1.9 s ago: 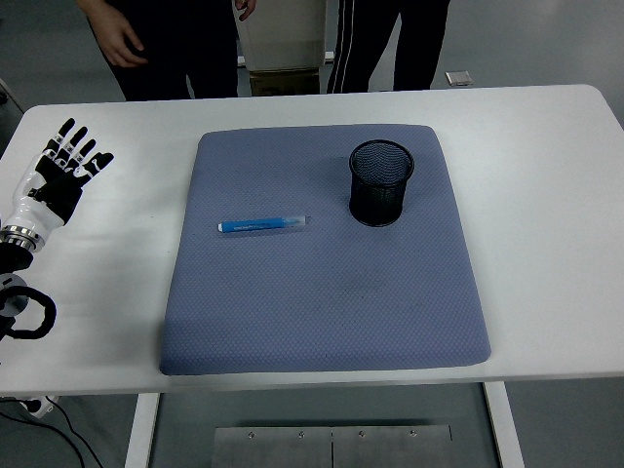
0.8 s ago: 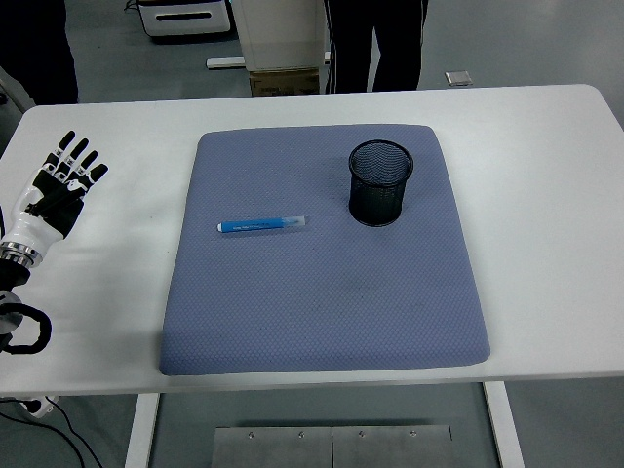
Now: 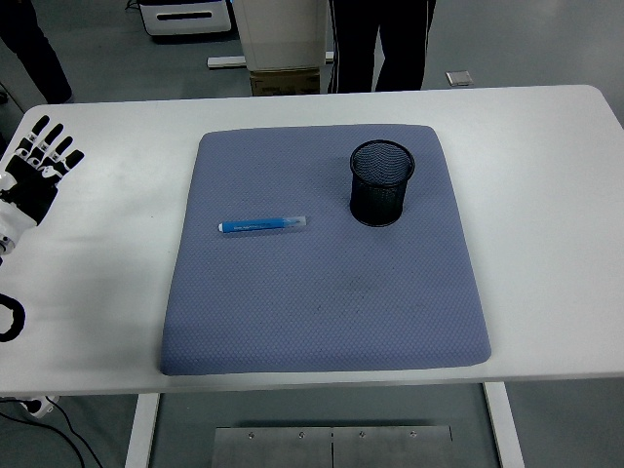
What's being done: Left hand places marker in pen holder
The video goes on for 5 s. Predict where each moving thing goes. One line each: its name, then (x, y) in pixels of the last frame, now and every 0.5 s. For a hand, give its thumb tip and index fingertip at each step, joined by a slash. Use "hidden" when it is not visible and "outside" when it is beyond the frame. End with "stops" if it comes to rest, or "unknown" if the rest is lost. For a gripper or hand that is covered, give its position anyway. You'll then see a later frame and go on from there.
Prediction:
black and white robot hand: (83, 153)/(71, 137) (121, 131)/(110, 114) (196, 189)/(212, 118) (222, 202)/(248, 133) (232, 213)/(267, 147) (231, 231)/(276, 171) (231, 244)/(284, 189) (239, 250)/(296, 197) (251, 248)/(300, 209) (253, 237)/(289, 218) (258, 234)/(288, 221)
human hand on the left: outside outside (31, 28)/(35, 42) (31, 25)/(36, 38) (29, 29)/(33, 42) (43, 33)/(48, 46) (41, 41)/(41, 54) (28, 47)/(24, 61) outside outside outside

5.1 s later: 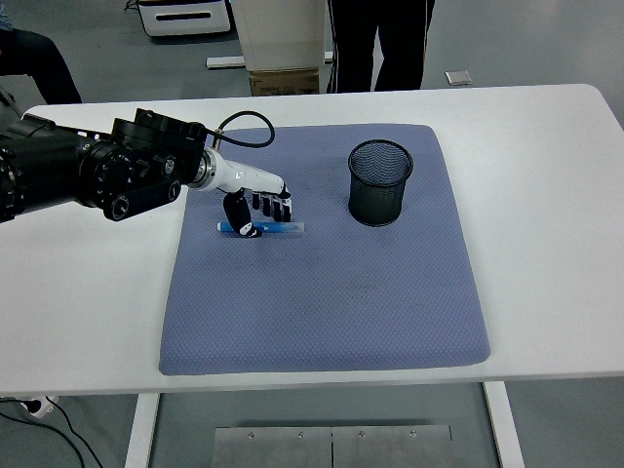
blue marker with clear cap: (260, 227) (265, 226) (264, 221) (264, 220) (267, 227) (270, 217) (287, 188) (319, 155) (373, 163) (407, 168) (417, 153)
black and white robot hand: (259, 234)/(288, 221) (261, 233)/(281, 227) (262, 230)/(277, 230) (263, 229)/(279, 228) (263, 234)/(283, 229) (266, 224)/(283, 222) (284, 197)/(301, 195) (316, 164)/(335, 161) (369, 175)/(389, 168) (402, 181)/(425, 172) (408, 165)/(432, 150)

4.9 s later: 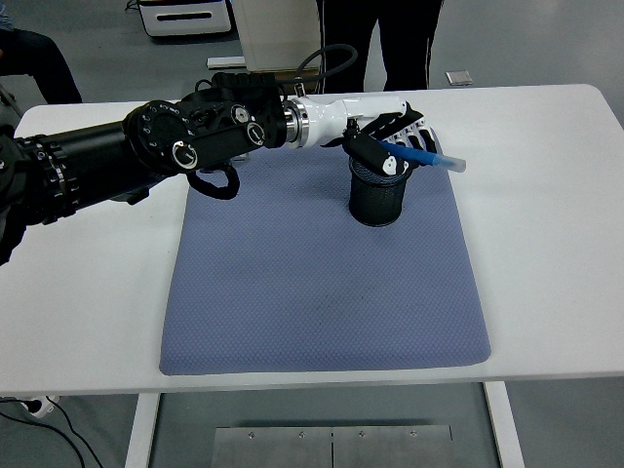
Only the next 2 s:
blue marker with clear cap: (417, 155) (414, 146) (383, 181) stops
black and white robot hand: (409, 167)/(434, 154) (405, 158)/(428, 140) (418, 153)/(435, 96) (301, 84)/(288, 25) (195, 110)/(172, 92)

